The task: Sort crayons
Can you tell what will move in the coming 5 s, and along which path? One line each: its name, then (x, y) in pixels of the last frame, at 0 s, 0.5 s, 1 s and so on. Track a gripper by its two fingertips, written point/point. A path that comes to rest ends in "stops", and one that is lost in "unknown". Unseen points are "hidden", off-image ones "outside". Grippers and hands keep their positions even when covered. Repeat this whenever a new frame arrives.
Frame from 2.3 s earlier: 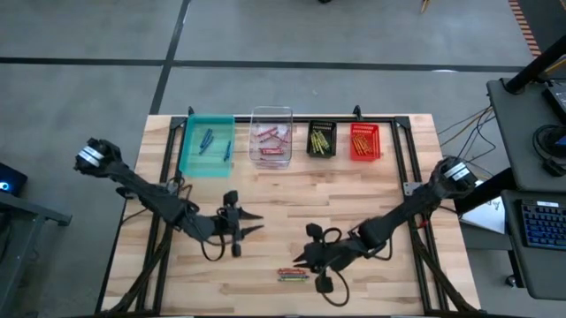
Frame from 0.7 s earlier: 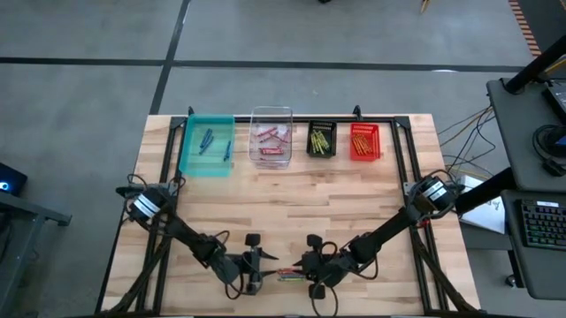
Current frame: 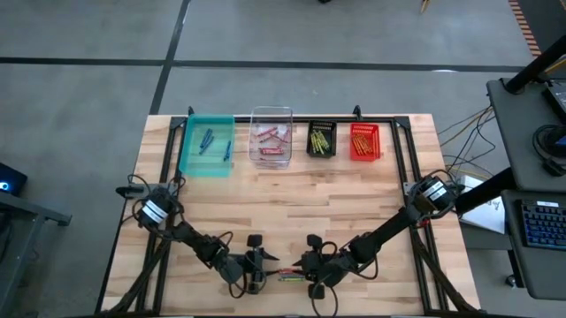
orange crayon: (291, 269) (293, 269) (295, 269) (296, 266) (296, 259) (301, 223) (315, 180) (336, 163) (356, 146) stops
pink crayon: (292, 273) (293, 274) (294, 285) (295, 297) (296, 305) (295, 296) (293, 285) (292, 278) (291, 271) (290, 262) (289, 253)
blue crayon: (294, 276) (294, 276) (296, 290) (297, 300) (298, 307) (297, 299) (296, 291) stops
yellow-green crayon: (292, 280) (292, 280) (293, 295) (293, 305) (294, 313) stops
robot's left gripper: (279, 261)/(279, 271) (279, 259)/(279, 268) (280, 259)/(280, 266) (280, 260)/(280, 266) (279, 258)/(279, 264) (261, 232)/(261, 239) (250, 204)/(251, 211) (247, 188)/(248, 193) stops
robot's right gripper: (293, 271)/(293, 266) (293, 271)/(293, 266) (290, 270)/(290, 265) (291, 262)/(291, 262) (291, 257)/(291, 257) (299, 223)/(299, 223) (313, 175)/(313, 175) (345, 150)/(345, 150) (364, 139)/(364, 139) (363, 136)/(364, 136) (361, 135)/(361, 135)

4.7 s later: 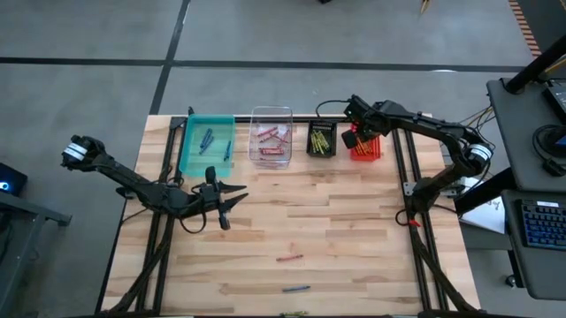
pink crayon: (289, 258) (288, 249) (287, 240) (286, 234) (285, 229) stops
blue crayon: (296, 289) (296, 289) (296, 289) (296, 289) (296, 289) (296, 289) (296, 289) (296, 289) (296, 289) (293, 282) (285, 264)
yellow-green crayon: (294, 314) (294, 314) (294, 314) (294, 314) (294, 314) (294, 314) (294, 314) (294, 312) (294, 310) (292, 301) (283, 293)
robot's right gripper: (363, 135)/(364, 135) (358, 135)/(359, 134) (350, 133)/(352, 132) (332, 178)/(333, 176) (315, 257)/(315, 254) (314, 302)/(314, 302) outside (304, 315)/(304, 315) (308, 310)/(308, 310) (300, 291)/(300, 291) (303, 285)/(303, 285)

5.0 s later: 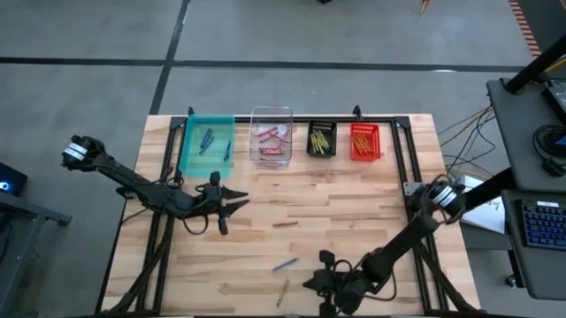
blue crayon: (285, 264) (279, 246) (273, 233) (271, 231) (270, 235) (270, 234) (270, 233) (258, 214) (240, 181) (221, 149) (213, 137)
yellow-green crayon: (283, 293) (273, 289) (266, 285) (261, 282) stops
robot's left gripper: (248, 195)/(249, 199) (251, 218)/(251, 222) (260, 231)/(261, 237) (262, 223)/(263, 233) (264, 227)/(264, 236) (265, 231)/(263, 237) (264, 234)/(264, 234) (250, 218)/(250, 218) (206, 165)/(206, 165) (191, 140)/(191, 140) (203, 136)/(203, 136)
robot's right gripper: (303, 285)/(303, 285) (304, 273)/(304, 273) (303, 269)/(303, 269) (303, 269)/(303, 269) (302, 266)/(302, 266) (302, 266)/(302, 266) (302, 266)/(302, 266) (302, 266)/(302, 266) (300, 263)/(300, 263) (305, 251)/(305, 251) (308, 248)/(308, 247)

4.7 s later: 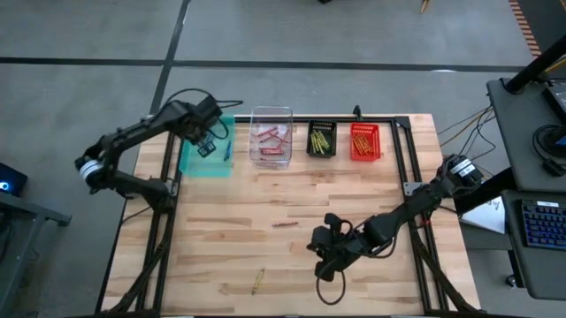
robot's left gripper: (195, 137)/(195, 137) (207, 138)/(207, 138) (208, 137)/(211, 140) (213, 133)/(216, 137) (225, 161)/(227, 165) (236, 181)/(237, 186) (236, 180)/(238, 184) (238, 181)/(239, 186) (239, 182)/(240, 187) (239, 181)/(240, 185) (235, 176)/(237, 181)
robot's right gripper: (308, 248)/(308, 248) (308, 248)/(308, 247) (308, 248)/(308, 247) (305, 241)/(305, 241) (300, 226)/(300, 226) (296, 215)/(296, 215) (285, 210)/(285, 210) (282, 220)/(282, 216) (285, 227)/(284, 220) (284, 223)/(284, 222) (278, 215)/(278, 215)

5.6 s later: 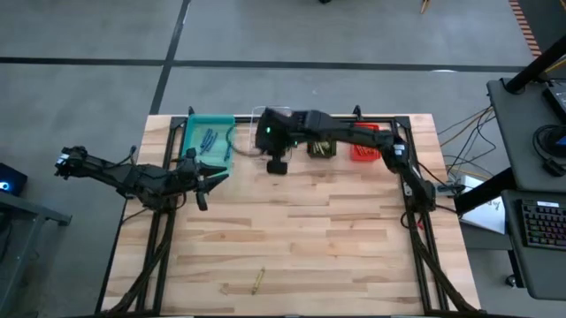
robot's left gripper: (227, 170)/(229, 175) (223, 165)/(224, 171) (221, 162)/(223, 167) (221, 162)/(223, 167) (221, 162)/(223, 167) (222, 162)/(224, 167) (233, 178)/(235, 183) (241, 212)/(243, 216) (242, 247)/(242, 253) (249, 261)/(251, 267) (254, 272)/(257, 284)
robot's right gripper: (265, 152)/(265, 152) (269, 129)/(269, 129) (269, 138)/(269, 137) (269, 144)/(269, 144) (268, 141)/(268, 140) (269, 141)/(269, 137) (286, 146)/(287, 143) (308, 182)/(309, 179) (321, 219)/(322, 215) (327, 238)/(328, 235) (330, 258)/(330, 254)

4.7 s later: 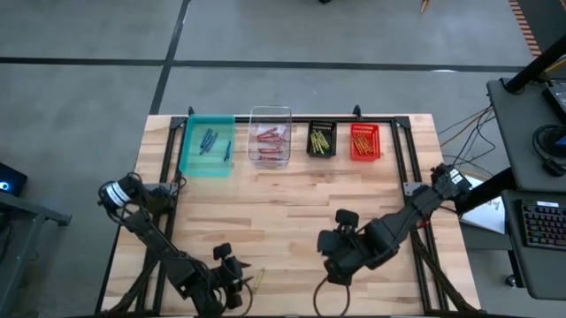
yellow-green crayon: (257, 281) (257, 281) (258, 280) (259, 275) (253, 259) (248, 242) (249, 232) (252, 223) (256, 214) stops
robot's left gripper: (251, 265)/(253, 275) (256, 272)/(260, 283) (258, 274)/(263, 284) (260, 277)/(260, 277) (254, 259)/(254, 259) (245, 243)/(245, 243) (249, 237)/(249, 237) (261, 233)/(261, 233) (257, 218)/(257, 218) (259, 209)/(259, 209) (261, 212)/(261, 212)
robot's right gripper: (329, 248)/(329, 245) (329, 260)/(329, 257) (330, 266)/(331, 262) (329, 266)/(329, 263) (314, 280)/(314, 276) (295, 286)/(294, 282) (283, 273)/(283, 269) (281, 259)/(280, 255) (276, 233)/(276, 229) (272, 216)/(272, 212) (273, 224)/(273, 215)

